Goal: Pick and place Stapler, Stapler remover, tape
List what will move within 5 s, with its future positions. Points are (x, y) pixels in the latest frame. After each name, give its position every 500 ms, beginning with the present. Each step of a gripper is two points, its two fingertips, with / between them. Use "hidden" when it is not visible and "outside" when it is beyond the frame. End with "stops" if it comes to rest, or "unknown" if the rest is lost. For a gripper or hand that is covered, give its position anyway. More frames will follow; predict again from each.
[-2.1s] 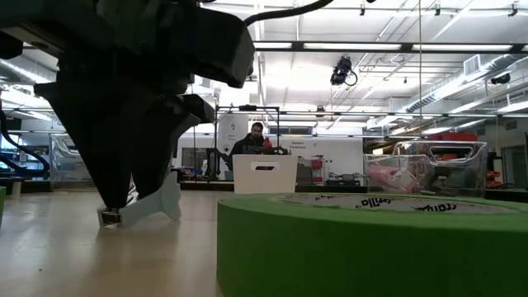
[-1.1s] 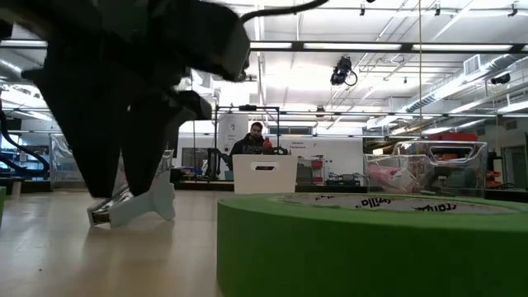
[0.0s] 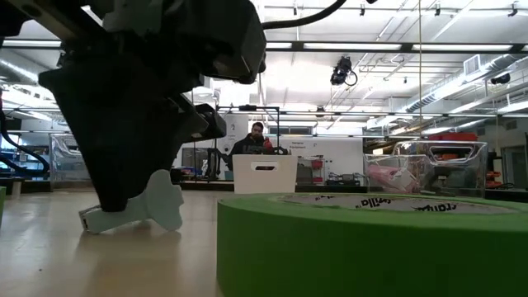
pale blue staple remover: (136, 206) (172, 166) (207, 127) (230, 123) (250, 128) (260, 143) hidden hidden hidden hidden hidden
robot's left gripper: (133, 235)/(105, 234) (154, 223)/(148, 223) (199, 135)/(197, 135) (245, 102)/(245, 103) (258, 112)/(259, 112) (265, 141)/(267, 140) (263, 149)/(270, 148) (267, 122)/(272, 116) (176, 94)/(172, 82) (105, 53)/(82, 41) outside
robot's right gripper: outside outside/(338, 4) outside outside outside outside/(331, 0) outside/(331, 1) outside/(335, 7) outside/(332, 2) outside outside

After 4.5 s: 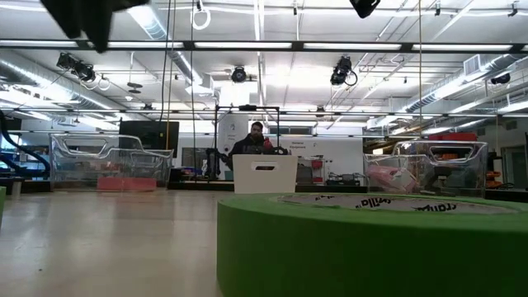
green tape roll: (2, 206) (2, 206) (2, 206) (2, 207) (4, 211) (4, 211) (11, 210) (57, 193) (135, 137) (162, 105) (140, 117)
robot's left gripper: (105, 53)/(82, 41) outside outside outside outside outside outside (79, 184)/(69, 192) (155, 127)/(153, 131) (162, 100)/(164, 102) (133, 106)/(137, 109)

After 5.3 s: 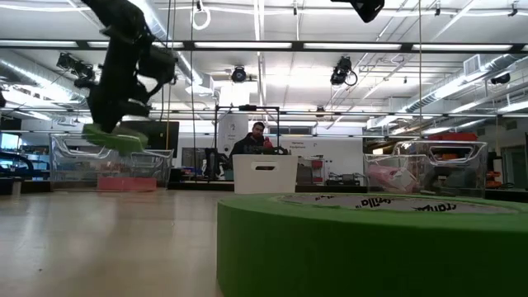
green tape roll: (115, 139) (117, 157) (120, 172) stops
green tape roll: (384, 247) (384, 247) (384, 247) (384, 247) (384, 247) (384, 247) (384, 247) (359, 252) (355, 252) (353, 252) (342, 225)
robot's left gripper: (100, 131)/(104, 135) (105, 140)/(113, 145) (101, 136)/(116, 143) (164, 83)/(176, 76) (183, 41)/(186, 21) (187, 36)/(188, 15) (194, 54)/(195, 37) (195, 58)/(196, 41) stops
robot's right gripper: outside outside outside (340, 59)/(332, 78) (411, 97)/(392, 121) (416, 159)/(387, 184) (384, 156)/(364, 180) (401, 222)/(375, 241) (401, 193)/(376, 224) (392, 192)/(368, 227) (387, 248)/(377, 255)

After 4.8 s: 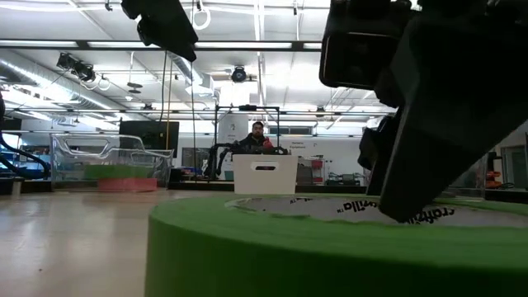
green tape roll: (354, 252) (325, 183) (298, 116) (285, 59) (272, 2) (262, 5) (228, 35) (180, 89) (142, 117) (121, 132) (118, 137)
robot's left gripper: (195, 59)/(196, 42) (195, 59)/(196, 42) (200, 53)/(202, 35) (216, 36)/(220, 11) outside outside (232, 34)/(237, 28) (170, 91)/(176, 93) (140, 113)/(145, 116) (116, 130)/(119, 136) (117, 133)/(118, 139)
robot's right gripper: (390, 243)/(369, 258) (367, 219)/(362, 223) (285, 97)/(286, 99) (284, 31)/(286, 33) outside outside (282, 3)/(292, 10) (311, 62)/(318, 72) (308, 87)/(314, 95) (301, 80)/(307, 88) (301, 80)/(307, 88)

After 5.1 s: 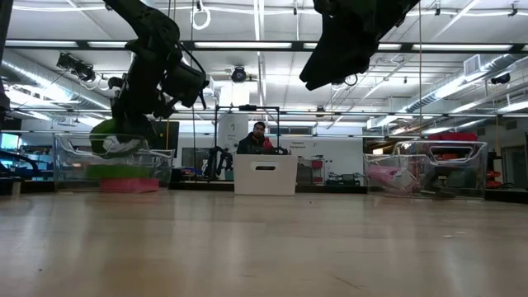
green tape roll: (118, 138) (120, 143) (123, 149) (125, 155) (127, 160) stops
robot's left gripper: (116, 133)/(118, 140) (117, 124)/(120, 137) (133, 113)/(137, 122) (158, 102)/(165, 108) (228, 77)/(231, 75) (225, 74)/(218, 67) (237, 60)/(233, 48) (240, 47)/(239, 34) (191, 70)/(185, 56) (116, 171)/(103, 170) (131, 114)/(119, 104)
robot's right gripper: (301, 80)/(307, 88) (301, 80)/(307, 88) (301, 80)/(307, 88) (302, 81)/(308, 89) (308, 78)/(312, 87) (295, 36)/(297, 56) (281, 10)/(283, 36) outside/(292, 0) (395, 25)/(382, 51) (440, 98)/(422, 114) (451, 5)/(428, 33)

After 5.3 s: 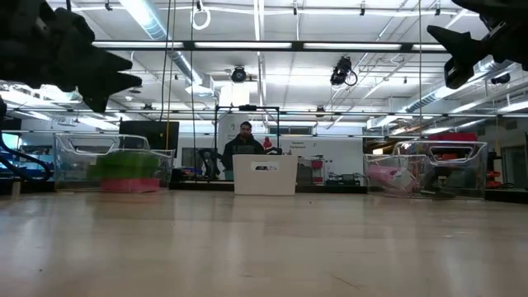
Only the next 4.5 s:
robot's left gripper: (139, 83)/(131, 68) (144, 70)/(139, 55) (146, 76)/(144, 62) (146, 76)/(144, 63) (147, 79)/(146, 66) (147, 81)/(148, 69) (147, 81)/(148, 69) (147, 80)/(147, 67) (147, 77)/(144, 64) (126, 63)/(106, 51)
robot's right gripper: outside/(429, 28) outside/(428, 28) (419, 29)/(409, 51) (416, 33)/(408, 54) (411, 76)/(404, 92) (413, 74)/(405, 91) (444, 58)/(421, 67) (436, 68)/(417, 78) stops

